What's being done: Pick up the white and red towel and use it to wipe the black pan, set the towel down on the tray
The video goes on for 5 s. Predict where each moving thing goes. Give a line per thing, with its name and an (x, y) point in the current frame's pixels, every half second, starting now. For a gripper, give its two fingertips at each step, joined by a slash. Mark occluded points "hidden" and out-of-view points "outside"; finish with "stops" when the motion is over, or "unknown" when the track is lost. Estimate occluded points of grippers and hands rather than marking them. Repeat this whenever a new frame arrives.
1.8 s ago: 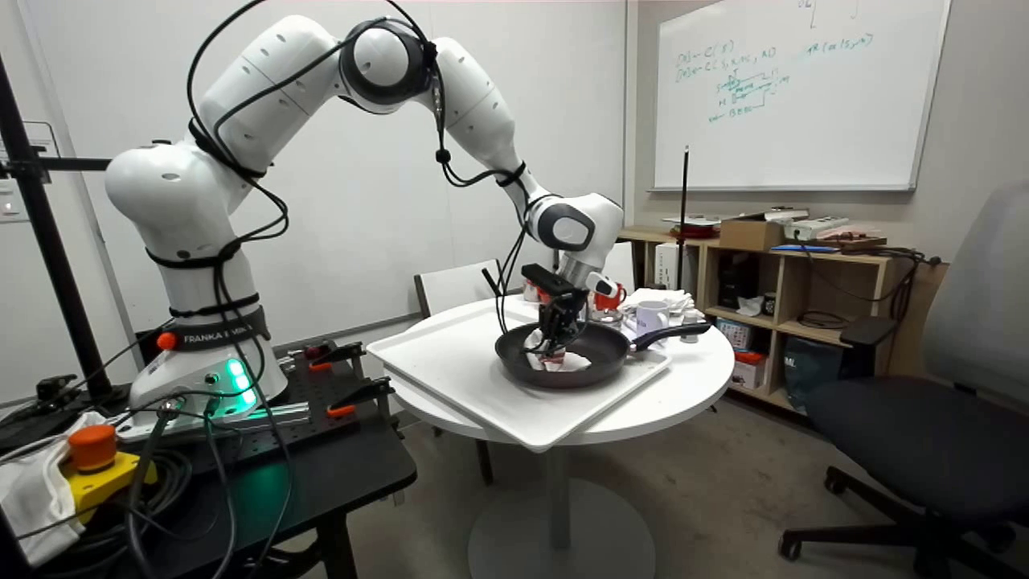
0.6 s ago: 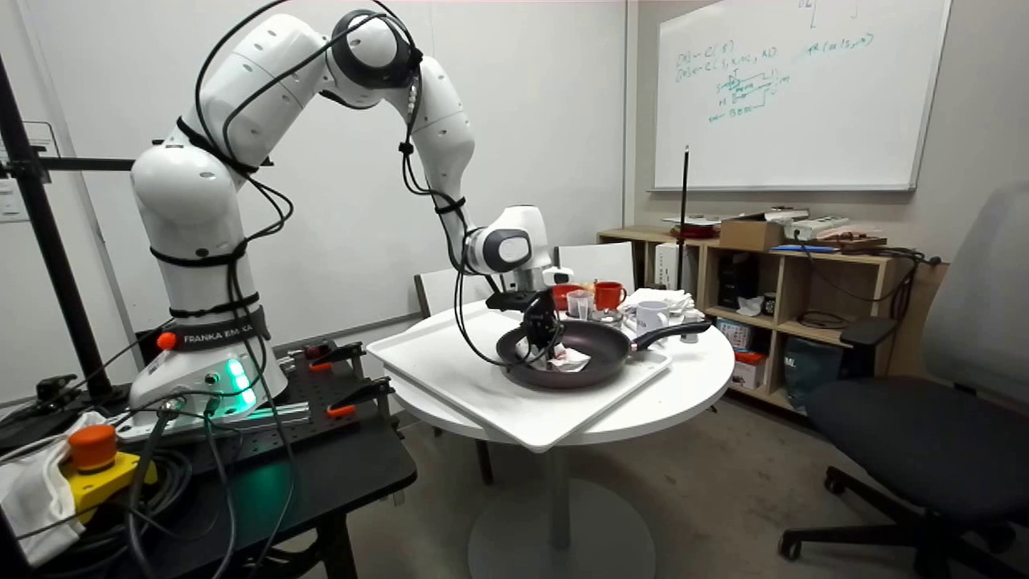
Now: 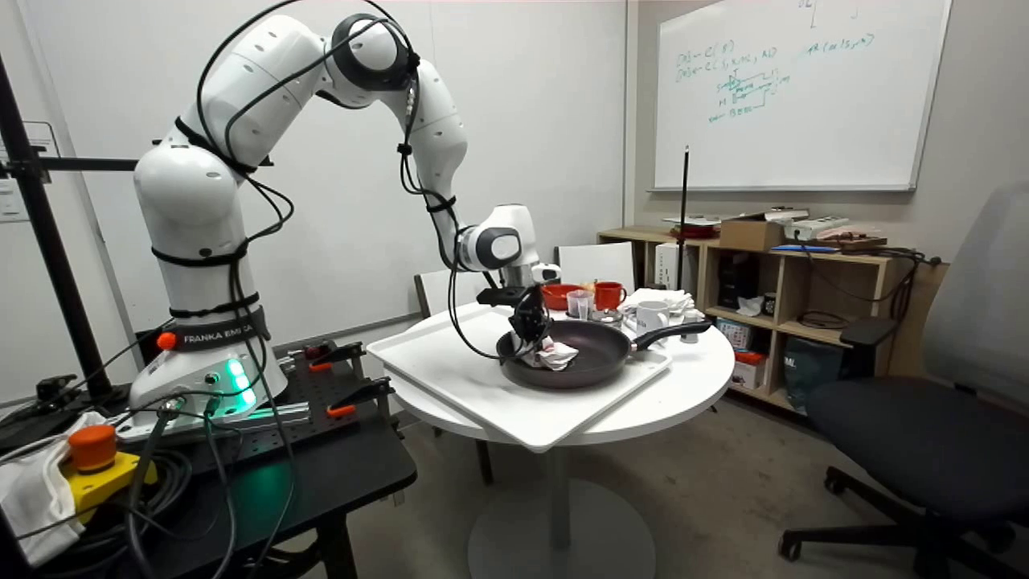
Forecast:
white and red towel: (547, 352) (553, 345) (566, 337) (589, 345) (591, 352) (573, 359) (563, 361) (576, 362) (588, 360) (593, 353) (588, 343)
gripper: (539, 355)/(535, 355) (551, 344)/(547, 343) (568, 341)/(564, 339) (594, 349)/(590, 347) (593, 367)/(589, 365) (549, 384)/(544, 382) (531, 383)/(527, 381) (561, 377)/(557, 376) (578, 379)/(573, 378) (581, 369)/(576, 367) (574, 361)/(569, 359)

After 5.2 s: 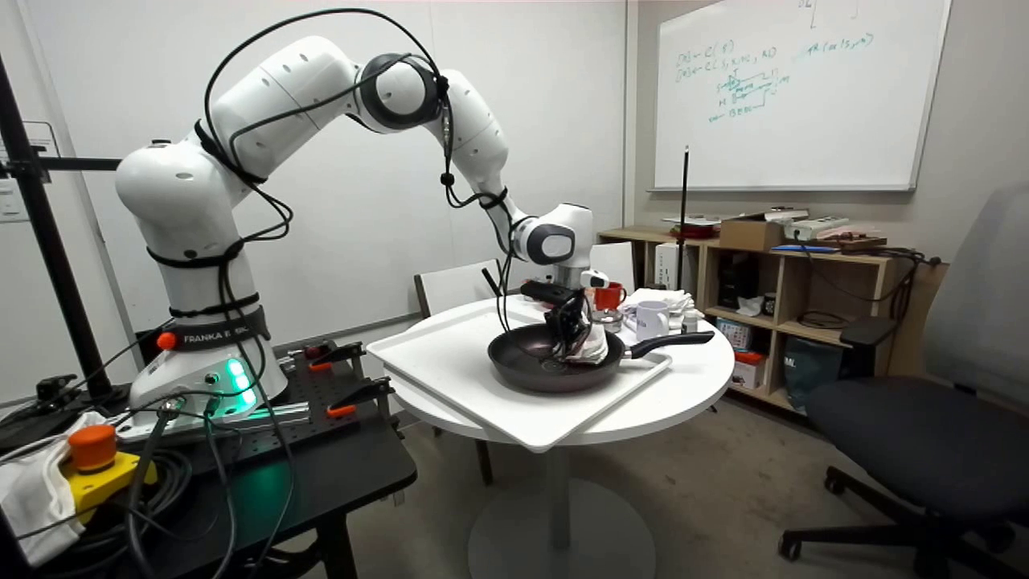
white and red towel: (582, 339) (562, 335) (545, 335) (504, 330) (463, 326) (427, 324) (423, 313) (443, 292) (440, 293) (433, 299) (446, 311)
gripper: (566, 357)/(562, 356) (545, 353)/(541, 351) (521, 348)/(517, 347) (499, 324)/(494, 323) (472, 304)/(467, 304) (419, 308)/(414, 308) (414, 296)/(409, 294) (443, 271)/(439, 269) (430, 277)/(426, 275) (426, 279)/(422, 276) (442, 297)/(438, 293)

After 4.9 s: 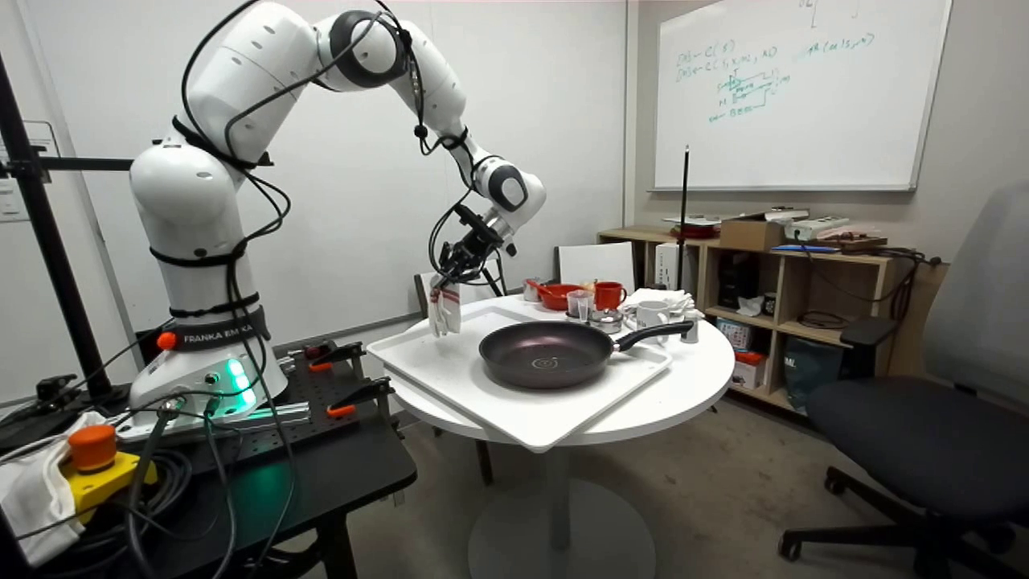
white and red towel: (444, 309) (454, 318) (464, 326) (473, 335) stops
gripper: (437, 290)/(434, 286) (455, 315)/(451, 311) (484, 329)/(479, 328) (499, 336)/(494, 335) (506, 337)/(501, 338) (504, 334)/(500, 334) (500, 332)/(496, 333) (505, 329)/(488, 331) (507, 317)/(478, 321) (507, 302)/(479, 305) (517, 290)/(493, 291)

